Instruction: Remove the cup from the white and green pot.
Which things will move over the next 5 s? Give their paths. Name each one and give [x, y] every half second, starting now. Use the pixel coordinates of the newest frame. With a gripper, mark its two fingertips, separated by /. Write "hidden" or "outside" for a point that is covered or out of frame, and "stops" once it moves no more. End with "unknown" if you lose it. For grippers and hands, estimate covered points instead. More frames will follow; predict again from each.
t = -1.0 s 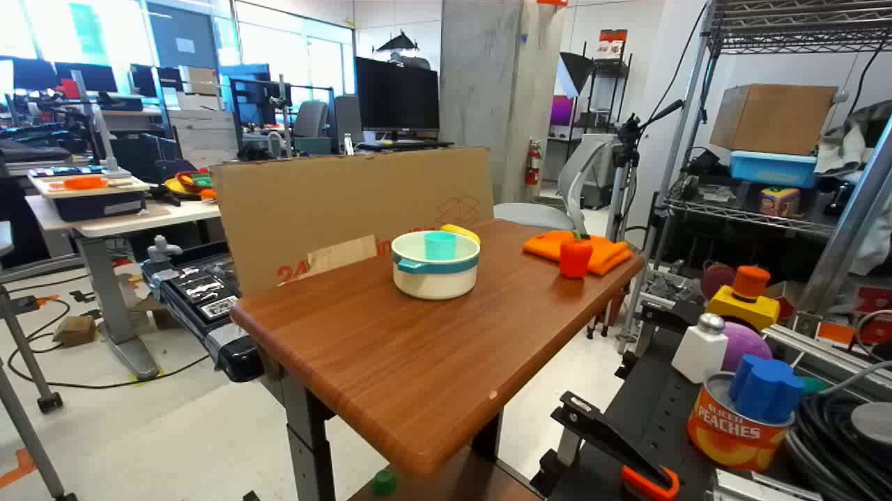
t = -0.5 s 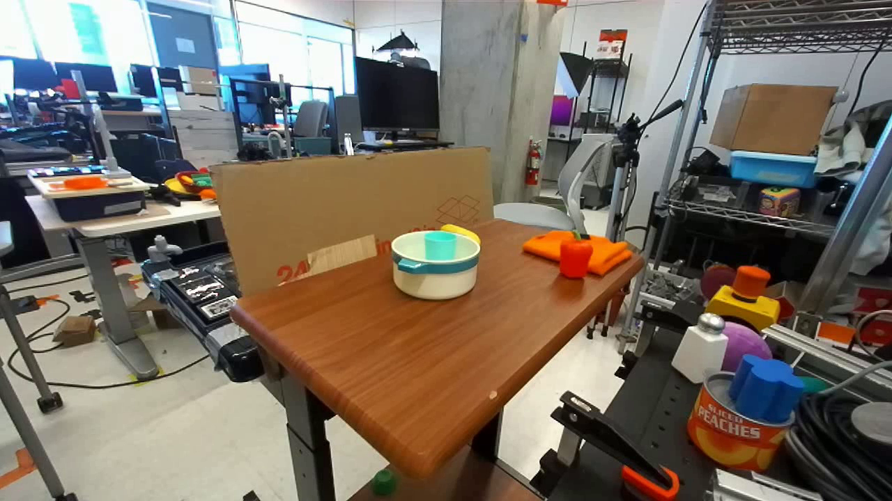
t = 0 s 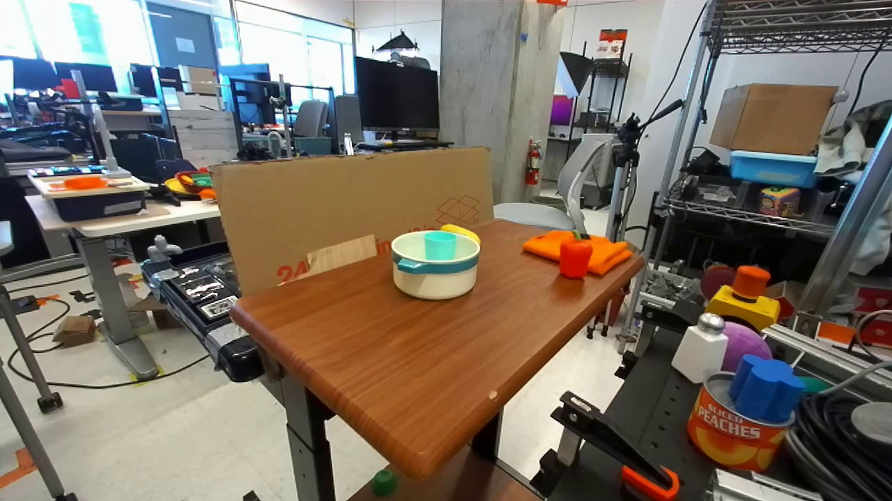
teal plastic cup: [440, 257] [440, 257] [440, 257] [440, 257] [440, 257] [440, 257] [440, 257] [440, 257] [438, 257] [435, 255] [442, 216]
gripper: outside [636, 32]/[603, 32] [533, 110]/[498, 117] [476, 165]/[439, 178] [458, 192]/[423, 207] [464, 209]/[433, 226] [465, 222]/[434, 241] [455, 230]/[423, 251] [436, 241]/[416, 254] [427, 244]/[425, 245] [437, 199]/[436, 199]

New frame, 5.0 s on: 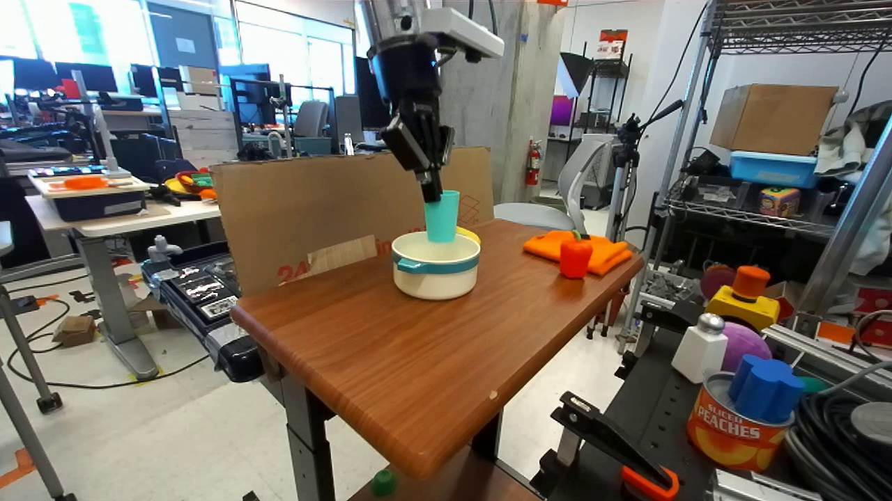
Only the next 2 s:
teal plastic cup: [442, 216] [499, 208] [528, 240] [517, 263] [518, 268]
gripper: [437, 199]/[436, 199] [495, 187]/[494, 187] [528, 227]/[527, 228] [510, 248]/[509, 248] [513, 255]/[510, 257]

